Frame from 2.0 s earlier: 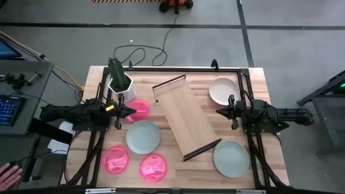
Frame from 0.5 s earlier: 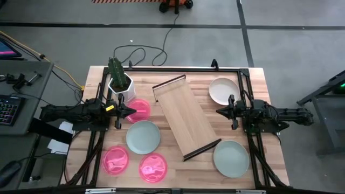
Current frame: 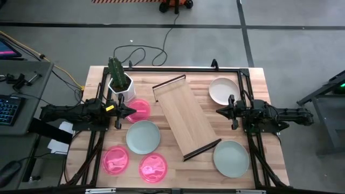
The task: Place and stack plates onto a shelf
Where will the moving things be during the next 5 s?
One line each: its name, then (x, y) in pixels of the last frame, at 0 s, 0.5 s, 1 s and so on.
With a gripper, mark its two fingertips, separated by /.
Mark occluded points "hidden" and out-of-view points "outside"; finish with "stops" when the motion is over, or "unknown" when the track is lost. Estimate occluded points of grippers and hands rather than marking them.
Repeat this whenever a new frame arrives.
white plate: (224, 92) (224, 92) (224, 92) (224, 92) (224, 92) (224, 92) (224, 92) (224, 92) (224, 92) (223, 89) (221, 83)
robot's right gripper: (216, 111)/(216, 111) (216, 111)/(216, 111) (216, 111)/(216, 111) (216, 111)/(216, 111) (216, 111)/(216, 111) (220, 103)/(220, 103) (228, 82)/(228, 82) (227, 101)/(233, 103) (228, 102)/(233, 106) (227, 104)/(231, 109) (227, 98)/(227, 98)

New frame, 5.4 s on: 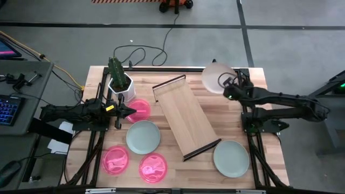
white plate: (219, 78) (194, 80) (180, 104) (176, 101) (176, 98) stops
robot's right gripper: (232, 86)/(232, 86) (209, 77)/(209, 77) (193, 93)/(193, 93) (190, 92)/(190, 92) (189, 89)/(189, 89) (189, 88)/(191, 87) (197, 85)/(201, 83) (213, 97)/(216, 95) (208, 99)/(209, 96) stops

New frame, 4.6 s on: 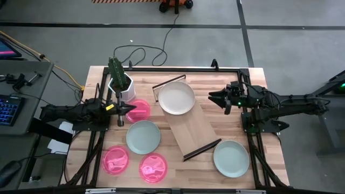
pale green plate: (143, 137) (143, 137) (143, 137) (143, 137) (144, 137) (144, 139) (144, 140) (149, 134) (161, 118) (173, 101) (178, 93)
robot's left gripper: (136, 107)/(136, 107) (132, 111)/(132, 111) (133, 106)/(132, 108) (125, 128)/(128, 130) (128, 127)/(131, 128) (130, 129)/(134, 130) (132, 132)/(132, 132) (130, 137)/(130, 137) (147, 109)/(147, 109) (164, 83)/(164, 83) (166, 83)/(166, 83)

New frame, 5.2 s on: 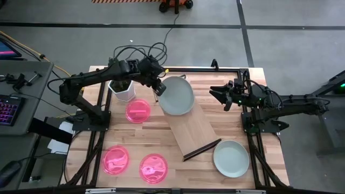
robot's left gripper: (162, 84)/(162, 84) (162, 83)/(163, 83) (161, 80)/(163, 83) (161, 78)/(162, 80) (154, 82)/(154, 82) stops
robot's right gripper: (210, 91)/(210, 88) (210, 91)/(210, 88) (210, 91)/(210, 88) (194, 107)/(194, 107) (183, 116)/(183, 116) (179, 116)/(179, 116) (180, 113)/(180, 113) (180, 111)/(180, 111) (200, 113)/(200, 113) (236, 142)/(236, 142) (235, 146)/(236, 145)

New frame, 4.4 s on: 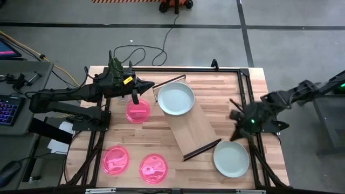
pale green plate: (231, 159) (231, 159) (231, 159) (231, 159) (232, 165) (232, 170) (215, 155) (184, 101) (178, 94) (177, 95) (176, 97)
robot's left gripper: (154, 83)/(154, 83) (154, 83)/(154, 83) (154, 83)/(154, 83) (154, 83)/(154, 83) (154, 83)/(154, 83) (154, 83)/(154, 83) (154, 82)/(154, 82) (141, 73)/(141, 73) (125, 68)/(125, 68) (130, 70)/(130, 70) (131, 70)/(131, 70)
robot's right gripper: (231, 140)/(231, 140) (236, 146)/(237, 145) (235, 145)/(239, 142) (235, 146)/(237, 143) (239, 151)/(239, 151) (238, 162)/(238, 162) (222, 144)/(222, 144) (198, 95)/(198, 95) (194, 94)/(194, 94) stops

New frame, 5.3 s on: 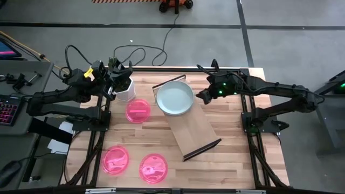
pink plastic plate: (138, 110) (138, 110) (138, 110) (138, 110) (138, 110) (138, 110) (138, 110) (136, 110) (138, 117) (150, 119) (181, 116)
robot's left gripper: (132, 71)/(132, 71) (141, 79)/(141, 79) (144, 81)/(144, 81) (146, 88)/(146, 90) (142, 111)/(142, 117) (137, 123)/(138, 129) (136, 119)/(136, 126) (136, 122)/(136, 124) (138, 126)/(138, 126) (136, 133)/(136, 134) (171, 127)/(171, 127)
robot's right gripper: (197, 96)/(200, 94) (212, 98)/(215, 94) (211, 100)/(212, 97) (207, 97)/(206, 94) (208, 92)/(208, 89) (207, 94)/(207, 91) (206, 95)/(206, 92) (206, 97)/(206, 94) (206, 98)/(205, 95) (206, 97)/(206, 94) (208, 94)/(207, 91)

